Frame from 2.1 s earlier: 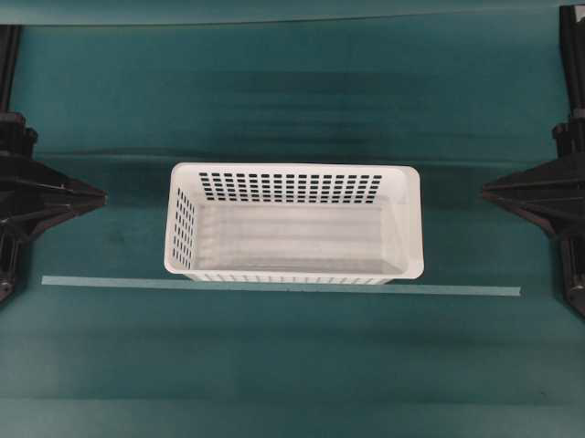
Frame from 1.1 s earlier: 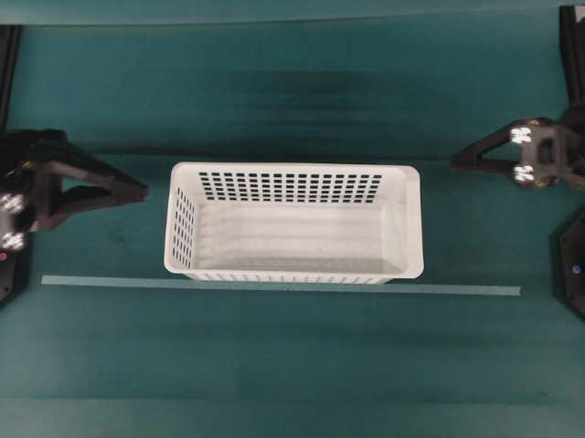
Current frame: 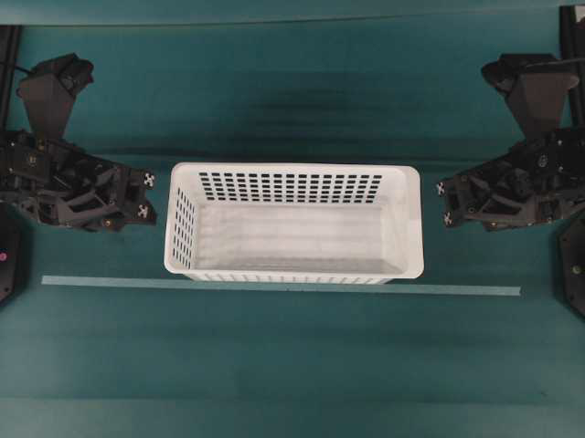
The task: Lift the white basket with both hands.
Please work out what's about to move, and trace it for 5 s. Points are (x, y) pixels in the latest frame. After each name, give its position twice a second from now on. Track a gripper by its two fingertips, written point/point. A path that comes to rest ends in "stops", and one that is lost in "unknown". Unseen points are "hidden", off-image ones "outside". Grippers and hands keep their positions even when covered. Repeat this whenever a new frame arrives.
white perforated plastic basket: (293, 224) (293, 224) (293, 224) (293, 224) (293, 224) (293, 224) (292, 222) (292, 220) (298, 192) (301, 147) (309, 122)
robot's left gripper: (164, 220)/(171, 220) (144, 219)/(191, 222) (152, 222)/(199, 222) (182, 235)/(229, 236) (192, 242)/(239, 243) (192, 242)/(236, 244) (205, 242)/(213, 242) (205, 241)/(213, 242) (204, 215)/(213, 215) (189, 165)/(199, 165) (187, 136)/(198, 135)
robot's right gripper: (451, 216)/(454, 215) (414, 217)/(445, 216) (385, 223)/(438, 227) (360, 229)/(413, 232) (353, 235)/(404, 238) (353, 235)/(400, 238) (372, 232)/(382, 233) (372, 232)/(382, 233) (386, 207)/(397, 208) (401, 173)/(413, 175) (432, 148)/(445, 150)

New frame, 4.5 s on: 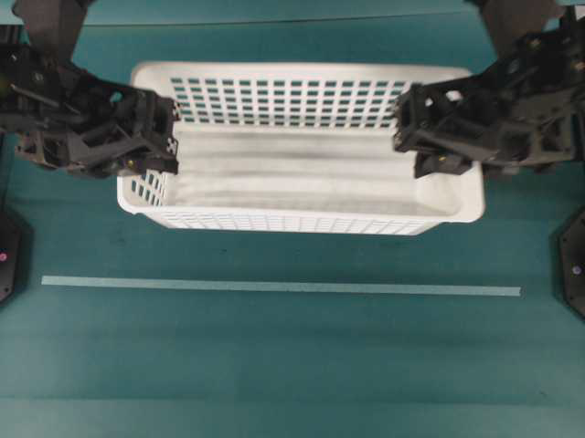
white perforated plastic basket: (301, 147) (308, 122) (316, 98) (319, 88) (313, 101) (301, 140) (294, 184) (292, 210) (292, 220) (292, 227) (290, 229)
robot's left gripper: (189, 166)/(199, 166) (188, 136)/(198, 135) (177, 108)/(187, 106) (175, 108)/(185, 106) (176, 107)/(186, 105) (186, 172)/(196, 173) (191, 204)/(200, 205) (196, 229)/(205, 231) (201, 239)/(209, 241) stops
robot's right gripper: (400, 173)/(412, 175) (432, 148)/(445, 150) (445, 119)/(458, 122) (444, 119)/(457, 122) (437, 120)/(449, 123) (403, 175)/(415, 176) (386, 209)/(397, 208) (381, 231)/(391, 230) (376, 246)/(387, 245) (376, 251)/(386, 250) (373, 253)/(383, 252)

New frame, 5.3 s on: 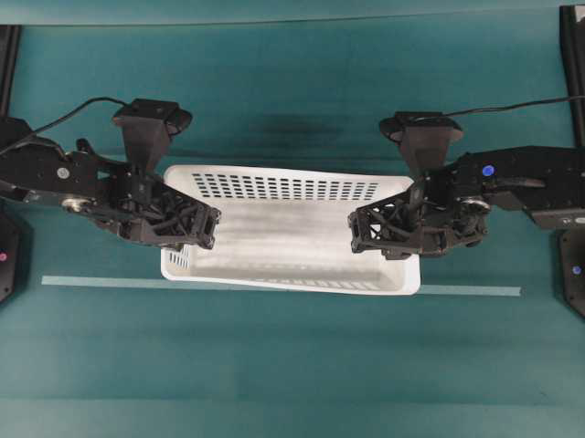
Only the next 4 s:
robot's left gripper: (204, 237)/(210, 239) (207, 237)/(213, 239) (206, 238)/(218, 240) (200, 236)/(224, 242) (194, 229)/(233, 241) (181, 224)/(227, 241) (165, 205)/(208, 221) (143, 170)/(166, 202) (131, 152)/(128, 211)
robot's right gripper: (373, 254)/(383, 253) (380, 252)/(390, 251) (379, 250)/(389, 249) (375, 249)/(385, 249) (352, 251)/(403, 247) (360, 233)/(410, 232) (363, 197)/(409, 196) (359, 161)/(380, 142) (371, 178)/(372, 128)

